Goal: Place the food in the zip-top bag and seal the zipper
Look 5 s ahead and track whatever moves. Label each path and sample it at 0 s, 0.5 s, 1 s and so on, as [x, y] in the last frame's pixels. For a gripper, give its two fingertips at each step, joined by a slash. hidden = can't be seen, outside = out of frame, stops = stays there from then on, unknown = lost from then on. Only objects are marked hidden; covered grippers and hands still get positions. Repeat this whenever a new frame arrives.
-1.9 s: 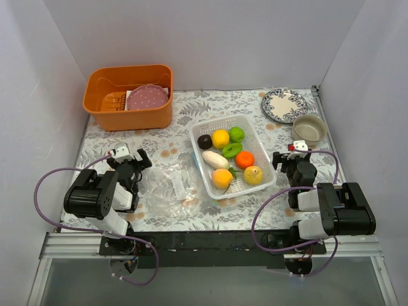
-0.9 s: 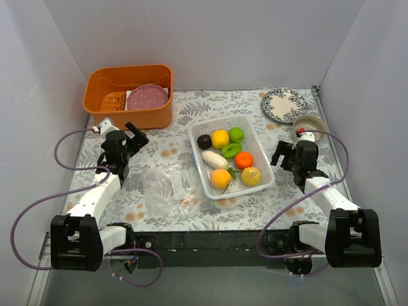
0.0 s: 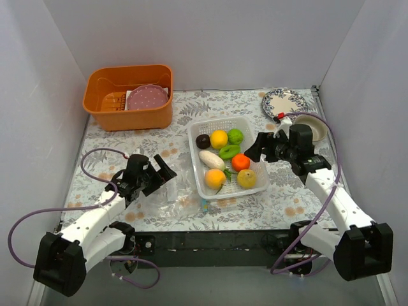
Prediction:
clear zip-top bag: [170, 187] [165, 186] [165, 185] [165, 185] [165, 185] [165, 185] [165, 185] [167, 182] [168, 178] [168, 174] [168, 172]
white plastic basket: [228, 157] [231, 158] [235, 159] stops
yellow-orange peach: [215, 178] [219, 179] [228, 182] stops
round yellow pear: [247, 178] [250, 178] [257, 177] stops
white radish with green leaves: [214, 162] [217, 163] [221, 165] stops
robot's left gripper: [159, 186]/[175, 173] [152, 178]/[170, 167] [148, 166]/[169, 157] [170, 176]/[189, 170] [182, 180]/[197, 176] [186, 181]/[194, 179] [189, 180]/[190, 179] [187, 171]/[189, 171] [185, 168]/[186, 167] [185, 168]/[186, 167] [180, 167]/[181, 166]
robot's right gripper: [245, 153]/[260, 151] [238, 150]/[254, 150] [242, 145]/[260, 146] [248, 134]/[266, 134] [252, 137]/[270, 137] [253, 140]/[270, 140] [252, 143]/[269, 143] [241, 150]/[253, 149] [205, 169]/[213, 166] [190, 167]/[198, 164] [191, 164]/[191, 164]

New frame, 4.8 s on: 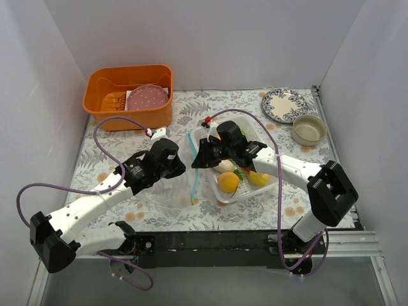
yellow-orange peach: [228, 182] [228, 182] [228, 182] [228, 182] [228, 182] [228, 182] [226, 182] [227, 174] [216, 167] [199, 168] [190, 165]
robot's left gripper: [183, 167]/[184, 166] [163, 160]/[164, 160] [156, 163]/[157, 163] [163, 164]/[164, 163] [167, 165]/[168, 165] [169, 165]/[170, 165] [170, 166]/[171, 166] [170, 166]/[172, 166] [174, 166]/[175, 165] [178, 165]/[179, 165] [179, 165]/[180, 164]
robot's right gripper: [192, 166]/[193, 165] [191, 160]/[191, 160] [190, 163]/[194, 162] [202, 152]/[214, 149] [224, 173]/[243, 170] [221, 184]/[238, 179] [223, 183]/[234, 180] [223, 175]/[236, 172] [210, 169]/[222, 166] [192, 168]/[202, 166] [183, 163]/[194, 161]

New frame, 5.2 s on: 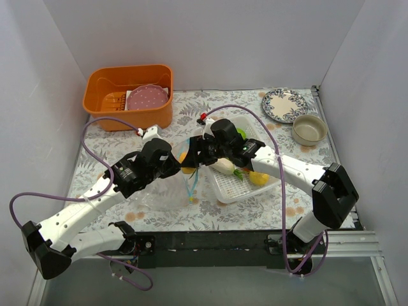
clear zip-top bag: [168, 175] [170, 173] [170, 172] [169, 165] [175, 167] [177, 168] stops
yellow-orange peach: [189, 163] [189, 161] [169, 180] [168, 173] [177, 171] [175, 172] stops
round yellow pear: [259, 176] [259, 176] [259, 176] [259, 176] [259, 176] [258, 176] [256, 175] [253, 172] [242, 168] [224, 166] [204, 165]
robot's left gripper: [179, 165]/[180, 164] [177, 164]/[179, 163] [177, 163]/[178, 162] [161, 151]/[163, 151] [168, 157]/[169, 157] [173, 157]/[174, 157] [177, 160]/[179, 159] [181, 159]/[182, 159] stops
robot's right gripper: [183, 164]/[194, 161] [186, 163]/[200, 157] [187, 163]/[201, 157] [230, 152]/[250, 151] [242, 168]/[263, 166] [247, 179]/[268, 176] [248, 174]/[265, 173] [249, 171]/[263, 170] [241, 167]/[254, 166] [221, 164]/[231, 163] [200, 164]/[209, 162]

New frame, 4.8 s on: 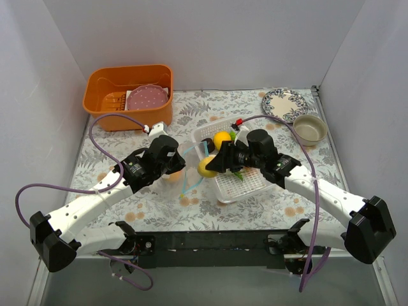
clear zip-top bag: [178, 170] [178, 171] [175, 177] [171, 177] [169, 173] [170, 170] [172, 158] [165, 154] [156, 167] [157, 172] [158, 173]
yellow-orange peach: [173, 173] [173, 173] [171, 180] [165, 181] [165, 179] [165, 173] [174, 162] [166, 160] [141, 175] [138, 182] [138, 182]
round yellow pear: [208, 167] [197, 162] [182, 149] [179, 169] [178, 180] [171, 183] [177, 171] [167, 172] [142, 190] stops
robot's left gripper: [183, 161]/[184, 160] [183, 161]/[184, 160] [174, 164]/[175, 163] [168, 161]/[169, 161] [169, 159]/[170, 158] [164, 157]/[166, 157] [156, 149]/[158, 149] [141, 147]/[142, 146] [153, 157]/[154, 157] [163, 158]/[165, 157] [165, 159]/[167, 158]
robot's right gripper: [207, 166]/[215, 165] [196, 161]/[205, 159] [180, 149]/[190, 146] [181, 160]/[192, 156] [193, 157]/[206, 151] [199, 166]/[208, 164] [189, 155]/[189, 155] [171, 145]/[171, 145] [185, 170]/[185, 170] [190, 166]/[202, 159] [224, 158]/[240, 153]

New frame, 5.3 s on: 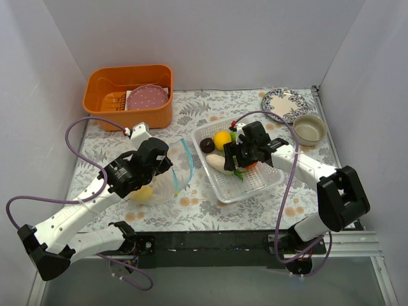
white radish with green leaves: [222, 165] [221, 166] [220, 167] [220, 167] [220, 165] [218, 158] [208, 162] [194, 170] [188, 164] [185, 164] [178, 171]
robot's left gripper: [166, 159]/[168, 158] [169, 161]/[170, 160] [169, 162]/[171, 161] [169, 162]/[171, 161] [169, 162]/[171, 162] [171, 161]/[172, 161] [174, 162]/[175, 161] [176, 163]/[177, 163] stops
robot's right gripper: [225, 168]/[238, 163] [220, 168]/[231, 164] [219, 171]/[228, 167] [219, 174]/[227, 170] [220, 172]/[228, 169] [220, 165]/[228, 162] [209, 175]/[215, 172] [195, 176]/[201, 173] [184, 169]/[191, 168] [182, 169]/[190, 169] [180, 169]/[192, 169]

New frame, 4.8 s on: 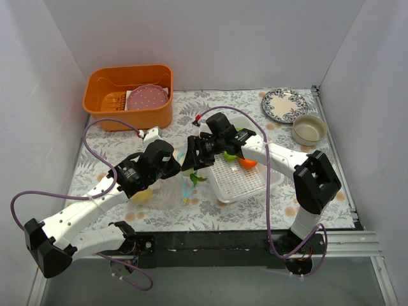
white radish with green leaves: [185, 164] [167, 183] stops
orange tangerine: [248, 160] [248, 160] [248, 160] [248, 160] [248, 160] [247, 159] [242, 164] [240, 169] [239, 169] [238, 170] [231, 165]
robot's right gripper: [181, 169]/[191, 169] [183, 164]/[194, 163] [218, 151]/[236, 150] [239, 156]/[259, 156] [242, 158]/[261, 159] [238, 157]/[257, 157] [236, 162]/[250, 162] [234, 165]/[251, 163] [233, 167]/[248, 166] [233, 168]/[245, 167] [227, 162]/[238, 162]

